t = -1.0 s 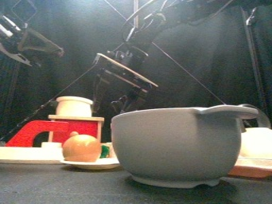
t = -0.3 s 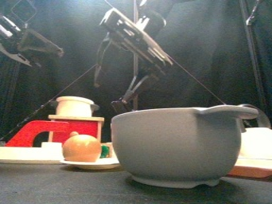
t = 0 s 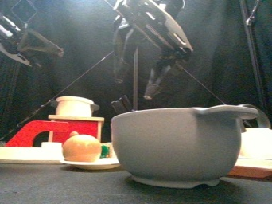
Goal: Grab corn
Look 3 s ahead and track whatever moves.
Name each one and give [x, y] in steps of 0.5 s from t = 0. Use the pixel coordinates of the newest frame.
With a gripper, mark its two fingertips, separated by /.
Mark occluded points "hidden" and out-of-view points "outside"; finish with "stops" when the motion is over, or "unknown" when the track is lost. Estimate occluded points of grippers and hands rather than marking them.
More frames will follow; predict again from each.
right gripper: [119, 81]/[147, 98] [146, 72]/[168, 94] [159, 91]/[173, 112] [163, 114]/[177, 127] [167, 133]/[181, 139] [170, 145]/[182, 146] [167, 156]/[179, 154]

